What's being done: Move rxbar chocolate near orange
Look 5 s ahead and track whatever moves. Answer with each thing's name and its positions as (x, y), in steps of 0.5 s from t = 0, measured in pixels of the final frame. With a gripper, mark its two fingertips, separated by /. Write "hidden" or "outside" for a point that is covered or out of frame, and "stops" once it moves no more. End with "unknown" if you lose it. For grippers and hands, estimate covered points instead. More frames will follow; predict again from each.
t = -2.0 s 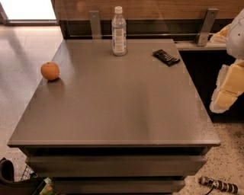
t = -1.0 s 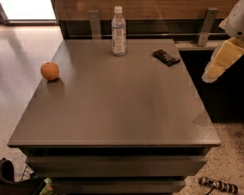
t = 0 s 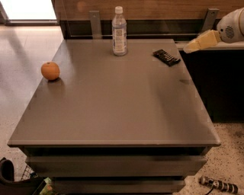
robot gripper with yellow fingers: (186, 50)/(213, 34) (180, 47)/(206, 34) (176, 50)/(199, 37) (170, 54)/(189, 41) (166, 59)/(182, 43) (162, 63)/(177, 46) (158, 67)/(176, 50) (156, 66)/(174, 51) (156, 64)/(172, 54) (156, 63)/(169, 56) (156, 62)/(169, 56)

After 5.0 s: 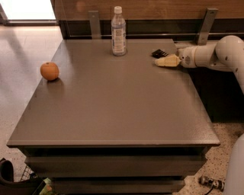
robot gripper with yellow fingers: (156, 62)/(169, 56) (156, 62)/(169, 56) (156, 62)/(169, 56) (156, 66)/(173, 52) (157, 64)/(175, 45) (159, 63)/(176, 45) (161, 62)/(177, 45) (158, 66)/(176, 46) (156, 68)/(172, 51) (154, 67)/(170, 52) (155, 62)/(164, 52)

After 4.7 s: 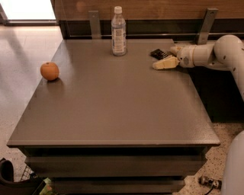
black rxbar chocolate bar: (164, 57) (162, 57) (161, 57) (161, 57) (161, 57) (161, 57) (161, 57) (162, 56) (165, 52) (169, 43) (167, 39)
robot gripper with yellow fingers: (154, 66)/(168, 52) (156, 61)/(163, 52) (156, 59)/(161, 52) (156, 59)/(161, 52) (156, 59)/(161, 52) (156, 59)/(161, 52) (156, 59)/(161, 52) (157, 58)/(162, 51) (161, 54)/(165, 48) (165, 46)/(169, 38) (162, 42)/(167, 34)

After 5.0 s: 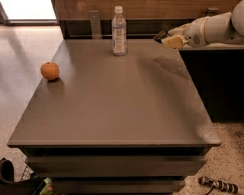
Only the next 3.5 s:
black rxbar chocolate bar: (167, 39) (156, 42) (138, 47) (118, 53) (103, 57) (87, 59) (77, 58) (71, 57)
robot gripper with yellow fingers: (162, 42)/(167, 34) (152, 45)/(157, 35) (134, 51)/(139, 39) (115, 58)/(118, 45) (100, 62)/(102, 49) (85, 63)/(87, 51) (75, 61)/(76, 50) (70, 60)/(71, 49)

